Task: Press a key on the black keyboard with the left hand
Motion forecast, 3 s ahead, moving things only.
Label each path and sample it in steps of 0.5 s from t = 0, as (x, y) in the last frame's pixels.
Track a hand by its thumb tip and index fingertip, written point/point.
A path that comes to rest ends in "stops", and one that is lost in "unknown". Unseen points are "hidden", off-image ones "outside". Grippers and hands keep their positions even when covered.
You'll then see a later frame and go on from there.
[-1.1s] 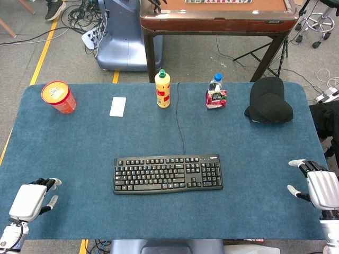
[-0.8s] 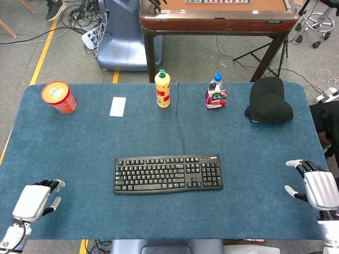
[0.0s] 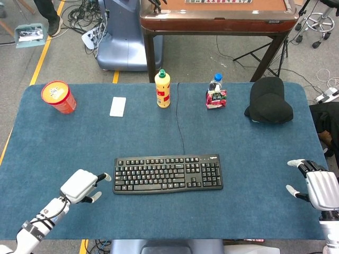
left robot hand: (101, 193)/(110, 179) (111, 188)/(122, 173) (115, 185)/(126, 170) (116, 186)/(126, 171) (117, 187)/(126, 173) (117, 187)/(126, 173) (107, 187)/(118, 167)

